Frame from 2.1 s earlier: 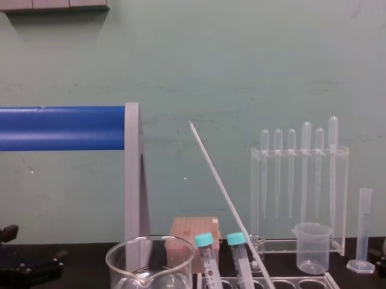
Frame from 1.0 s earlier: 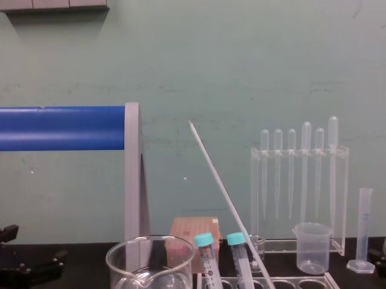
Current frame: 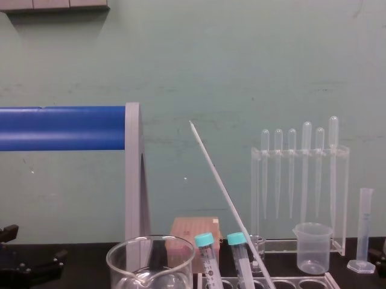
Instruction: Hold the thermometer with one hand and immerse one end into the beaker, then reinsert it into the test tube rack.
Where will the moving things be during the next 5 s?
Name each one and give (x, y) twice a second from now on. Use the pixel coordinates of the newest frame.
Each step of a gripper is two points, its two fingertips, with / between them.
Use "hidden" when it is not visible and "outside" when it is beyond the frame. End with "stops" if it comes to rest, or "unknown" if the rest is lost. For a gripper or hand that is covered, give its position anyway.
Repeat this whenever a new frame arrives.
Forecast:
white glass thermometer: (235, 213) (235, 213) (235, 213) (235, 213) (235, 213) (235, 213) (235, 213) (235, 213) (235, 210) (240, 183) (252, 109)
right black gripper: (378, 267)/(370, 253) (338, 230)/(342, 220) (298, 192)/(313, 187) (230, 169)/(256, 166) (183, 187)/(219, 172) (182, 190)/(219, 174) (189, 186)/(212, 176) (195, 183)/(206, 178) (200, 176)/(205, 174) (205, 133)/(209, 132) outside

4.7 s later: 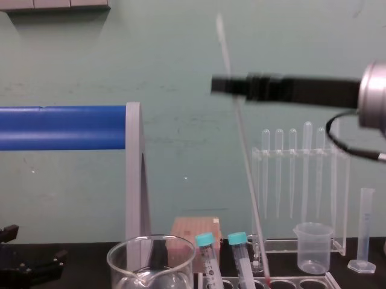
white glass thermometer: (245, 151) (256, 81) (186, 80) (144, 122) (141, 160) (141, 175) (140, 186) (141, 189) (141, 190) stops
right black gripper: (213, 85)/(217, 86) outside outside (109, 57)/(113, 58) (115, 101)/(119, 101) (115, 126)/(119, 124) (113, 143)/(117, 140) (114, 147)/(119, 144) (115, 149)/(119, 147) (115, 152)/(119, 150) (115, 153)/(119, 151)

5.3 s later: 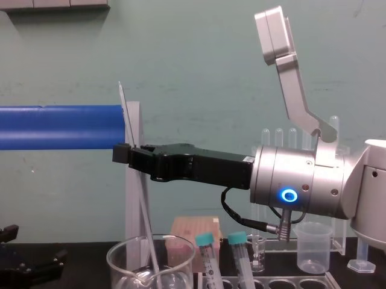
white glass thermometer: (141, 193) (141, 193) (141, 193) (141, 194) (141, 195) (149, 172) (169, 114) (191, 76) (223, 117) (255, 159) (260, 193)
right black gripper: (115, 154)/(119, 151) (114, 154)/(118, 151) (113, 154)/(118, 152) (114, 156)/(119, 154) (114, 158)/(119, 155) (114, 159)/(118, 157) outside outside outside (240, 125)/(244, 122) (233, 154)/(237, 151)

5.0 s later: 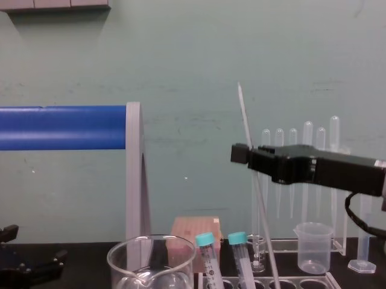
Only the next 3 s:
white glass thermometer: (260, 193) (262, 200) (235, 212) stops
right black gripper: (233, 154)/(237, 151) (232, 162)/(236, 159) (228, 166)/(236, 161) (222, 166)/(243, 157) (255, 183)/(278, 176) (312, 213)/(329, 209) (369, 243)/(380, 242)

